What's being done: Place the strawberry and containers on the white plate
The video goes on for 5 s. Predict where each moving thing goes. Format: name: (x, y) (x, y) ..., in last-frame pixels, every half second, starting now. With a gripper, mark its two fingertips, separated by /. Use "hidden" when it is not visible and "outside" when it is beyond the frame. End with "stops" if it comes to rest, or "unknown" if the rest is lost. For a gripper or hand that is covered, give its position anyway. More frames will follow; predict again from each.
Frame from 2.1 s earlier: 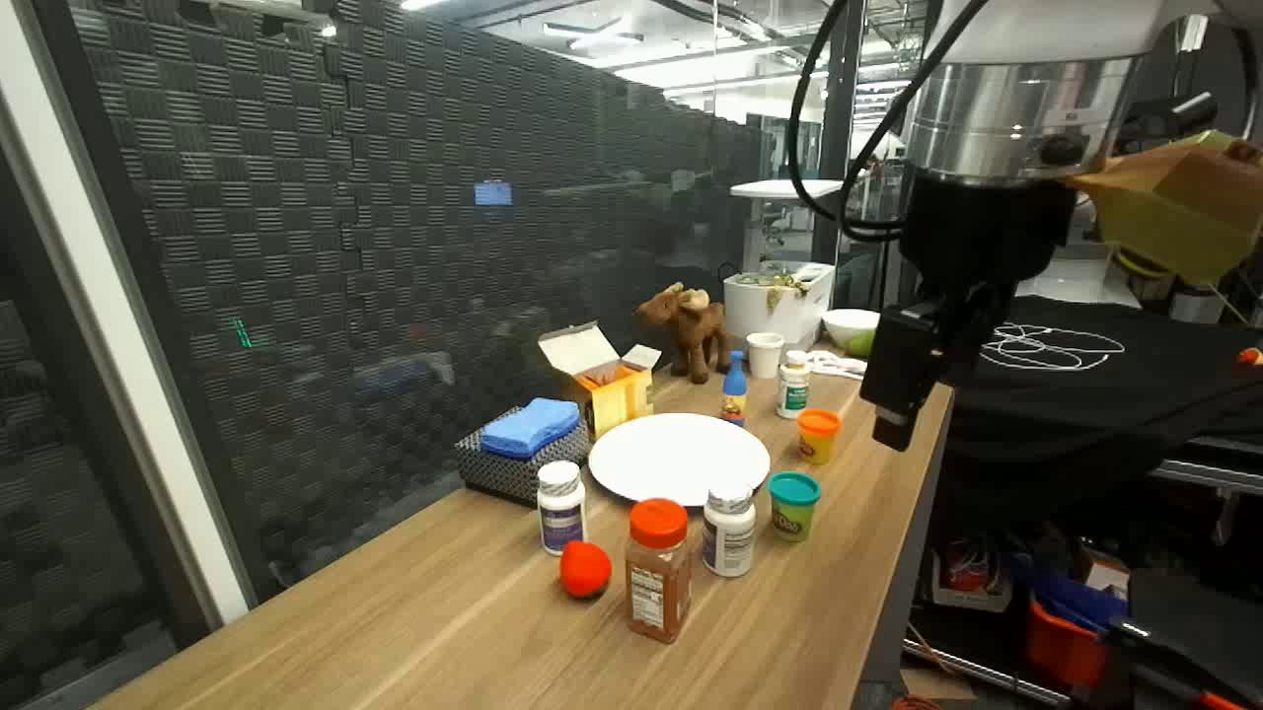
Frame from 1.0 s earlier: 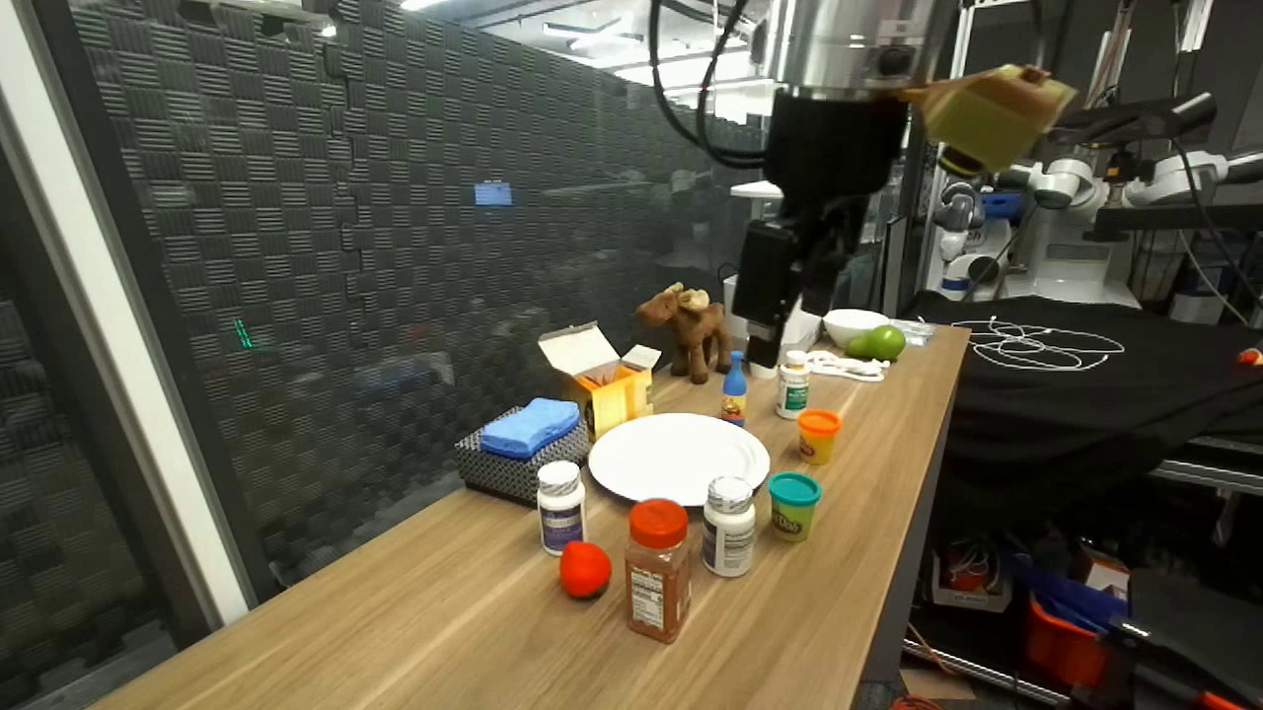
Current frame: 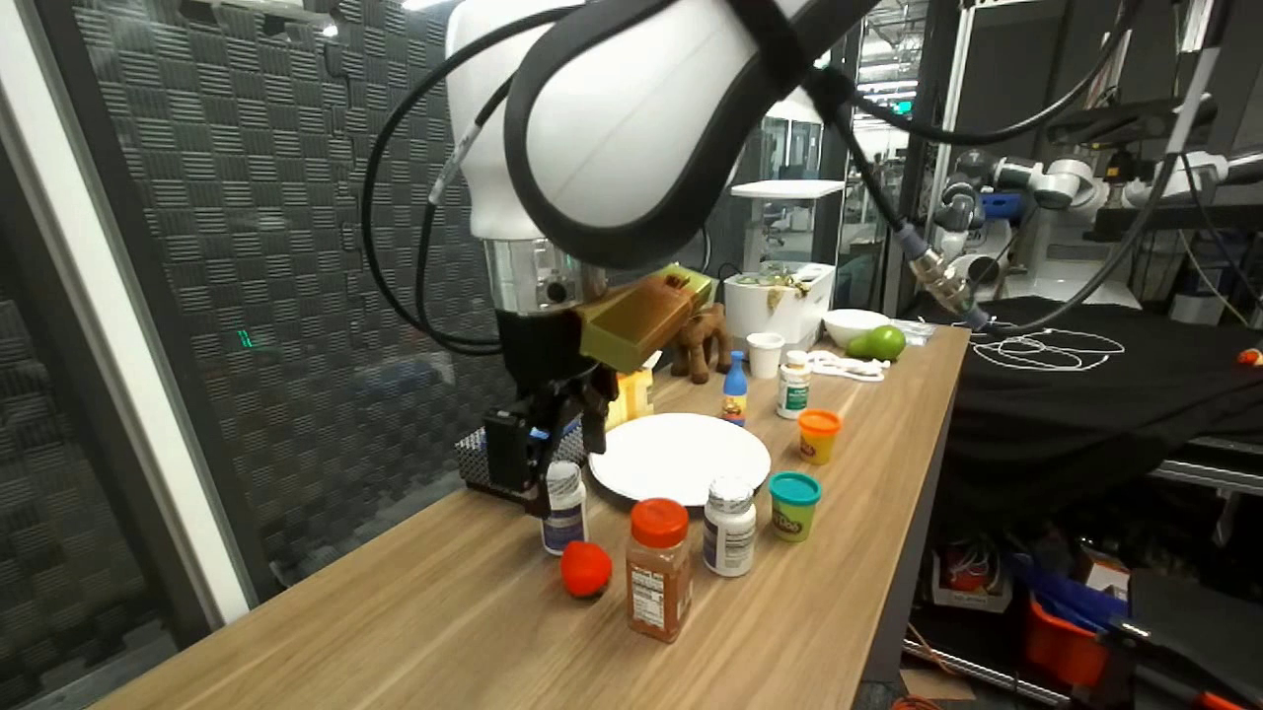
white bottle with purple label: (562, 507) (564, 508) (566, 509) (590, 478) (629, 427) (649, 410) (649, 430) stops
gripper: (593, 451)/(541, 510) (581, 448)/(531, 503) (573, 465)/(548, 493) (584, 438)/(559, 462) (636, 359)/(612, 375) (672, 381)/(649, 395) (665, 399)/(640, 412) (652, 360)/(598, 389) (604, 383)/(537, 425) (605, 492)/(550, 558) (608, 535)/(564, 600)

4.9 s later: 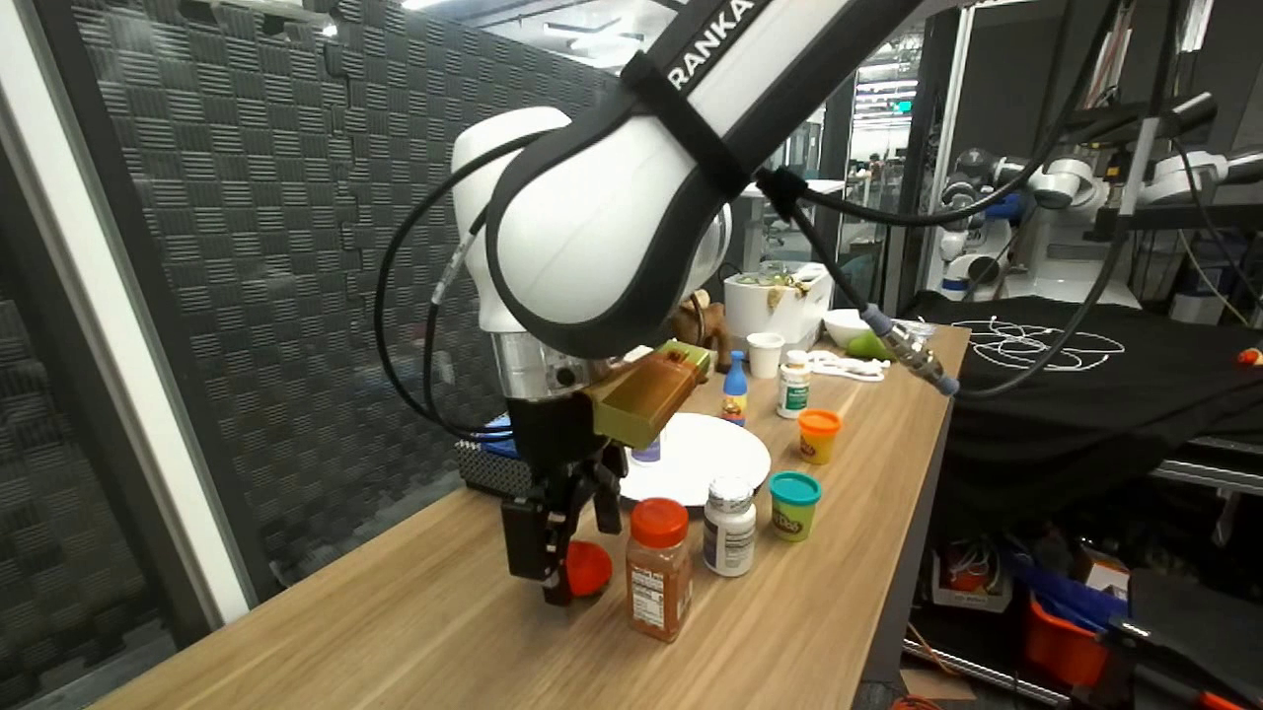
red toy strawberry: (584, 568) (585, 534) (587, 499) (591, 465) (626, 444) (636, 463) stops
gripper: (608, 532)/(563, 599) (605, 560)/(584, 595) (605, 549)/(586, 581) (613, 453)/(592, 477) (649, 437)/(627, 457) (659, 458)/(638, 479) (655, 452)/(634, 473) (650, 444)/(621, 473) (645, 415)/(598, 457) (648, 411)/(594, 462) (668, 458)/(617, 528)

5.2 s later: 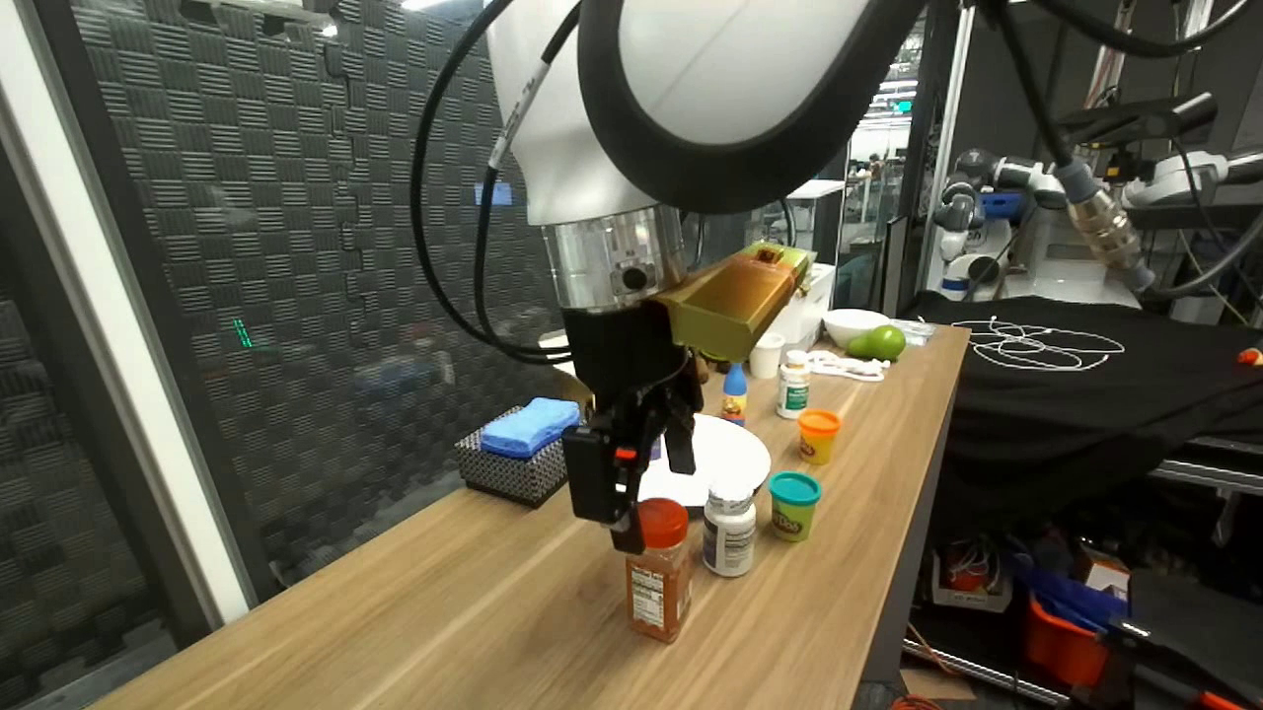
spice jar with red lid: (657, 570) (657, 570) (658, 570) (659, 565) (663, 516) (679, 424) (679, 427) (679, 438) (657, 447) stops
gripper: (681, 472)/(634, 544) (686, 479)/(647, 542) (676, 489)/(640, 550) (662, 524)/(643, 557) (670, 468)/(647, 493) (693, 389)/(667, 404) (689, 400)/(664, 419) (691, 411)/(667, 431) (668, 420)/(643, 440) (656, 424)/(635, 446) (663, 406)/(627, 446)

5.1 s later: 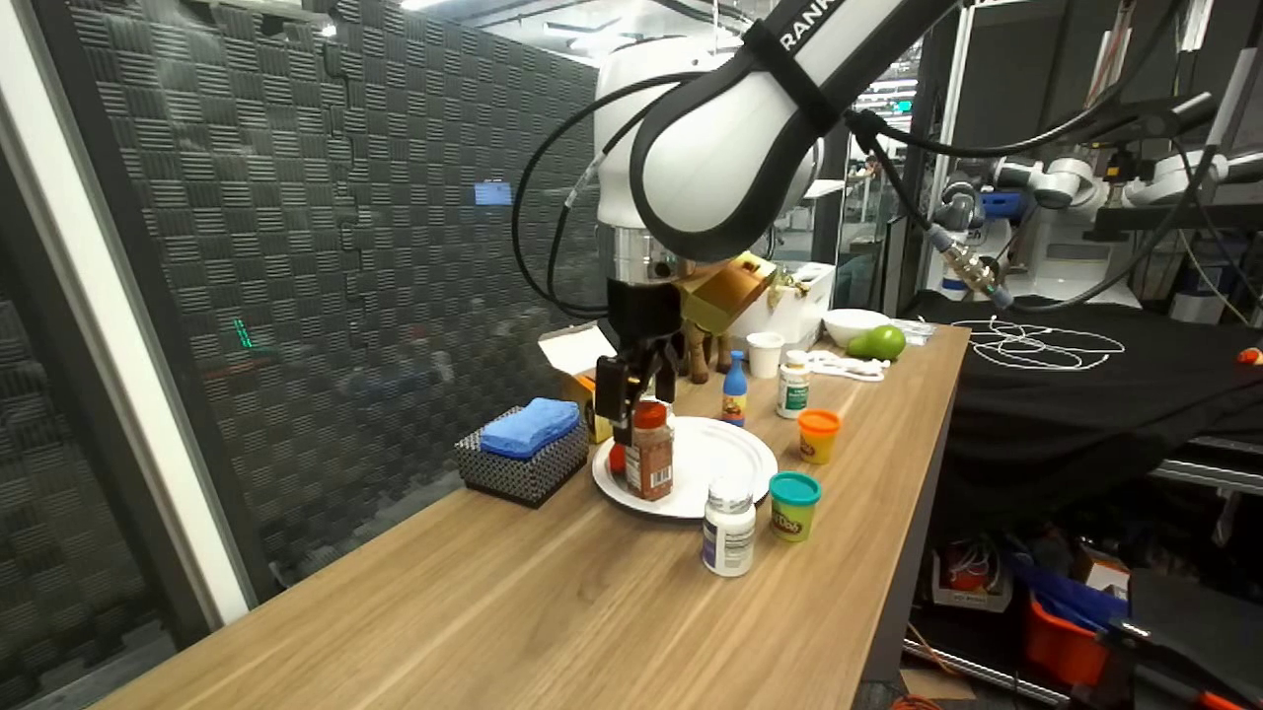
white bottle with grey label: (728, 527) (728, 527) (728, 527) (728, 527) (727, 525) (721, 498) (727, 449) (713, 429) (690, 437) (683, 448) (680, 450)
gripper: (663, 402)/(626, 442) (687, 362)/(635, 396) (749, 426)/(685, 469) (765, 462)/(702, 508) (752, 497)/(717, 522) (743, 484)/(713, 505) (749, 419)/(719, 434) (737, 407)/(709, 417) (709, 415)/(685, 427) (702, 426)/(681, 440) (707, 413)/(671, 440)

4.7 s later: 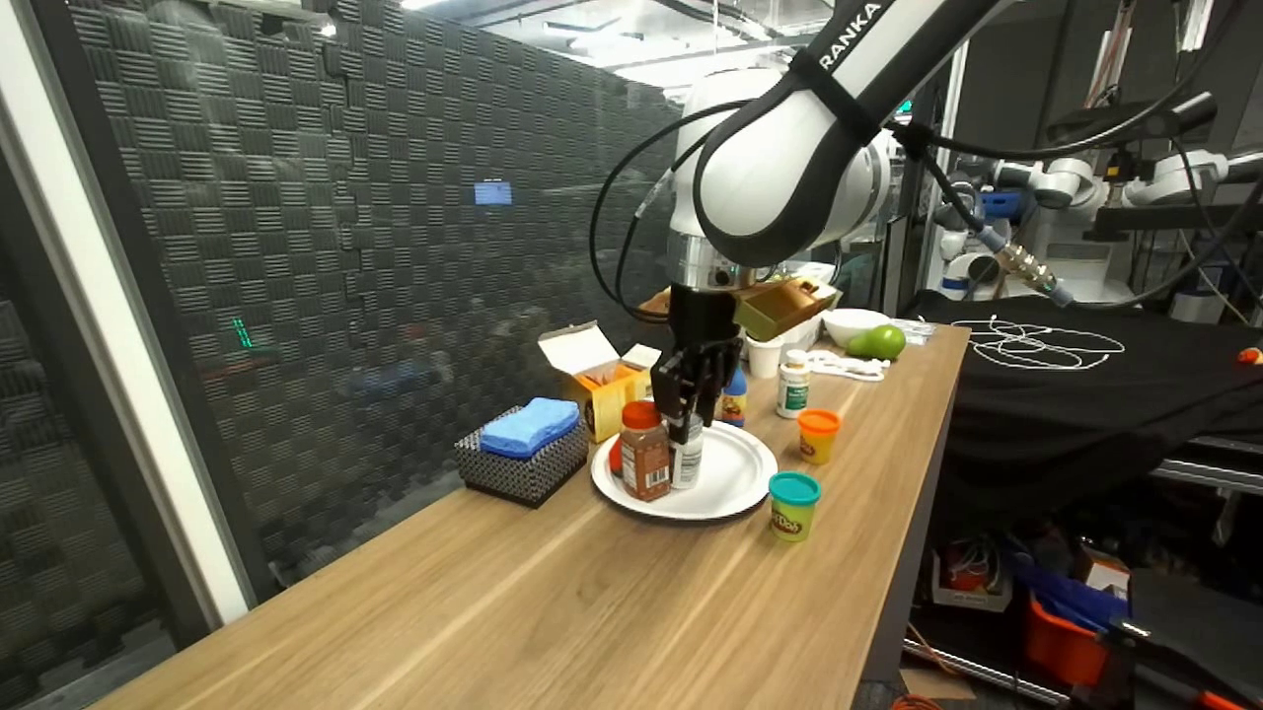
Play-Doh tub with teal lid: (793, 507) (793, 507) (793, 507) (793, 507) (793, 507) (793, 507) (790, 505) (785, 504) (758, 471) (728, 448) (714, 473)
gripper: (702, 425)/(679, 442) (707, 406)/(667, 435) (740, 391)/(695, 419) (793, 428)/(732, 455) (819, 456)/(751, 483) (836, 470)/(767, 497) (826, 482)/(761, 507) (808, 495)/(769, 511) (776, 450)/(741, 469) (735, 429)/(706, 450) (726, 458)/(702, 481)

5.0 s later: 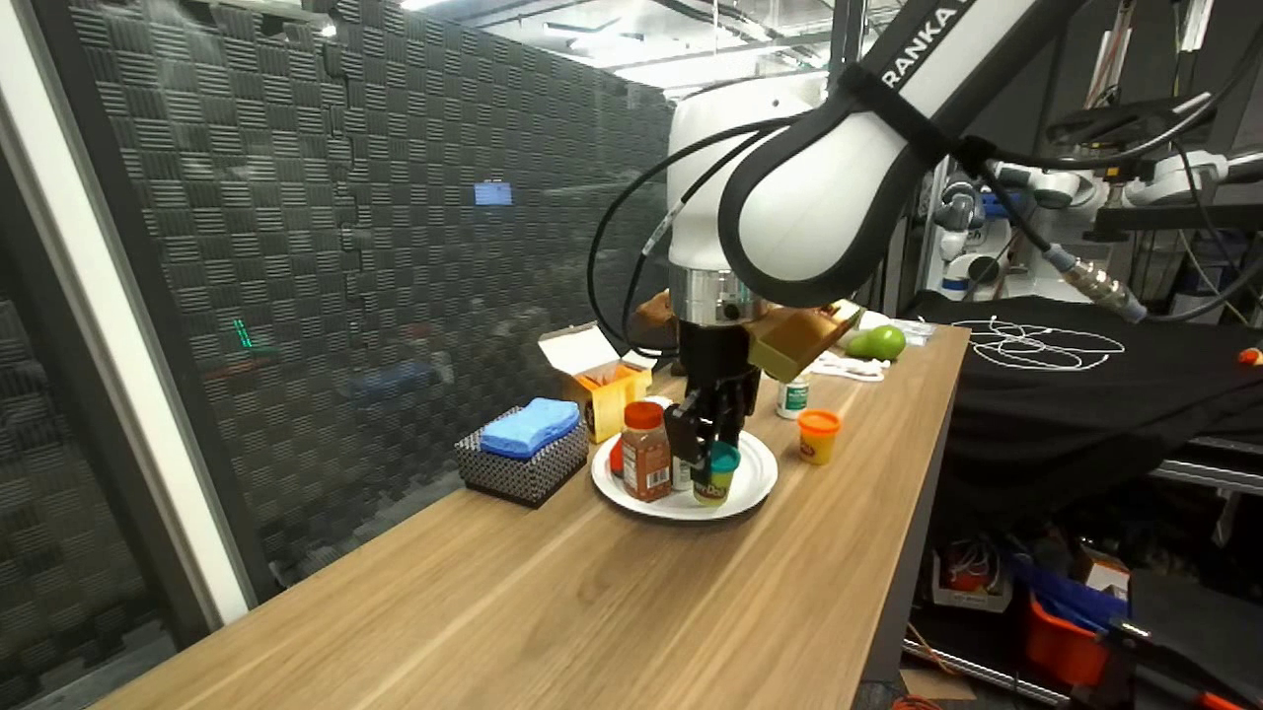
Play-Doh tub with orange lid: (817, 436) (817, 436) (817, 436) (817, 436) (817, 436) (817, 436) (817, 436) (819, 435) (821, 435) (820, 432) (774, 398)
gripper: (726, 458)/(702, 481) (715, 461)/(694, 486) (703, 460)/(683, 486) (703, 453)/(677, 492) (732, 415)/(700, 461) (784, 371)/(749, 407) (815, 387)/(779, 422) (834, 411)/(800, 447) (837, 426)/(810, 454) (840, 425)/(819, 445) (789, 392)/(771, 414)

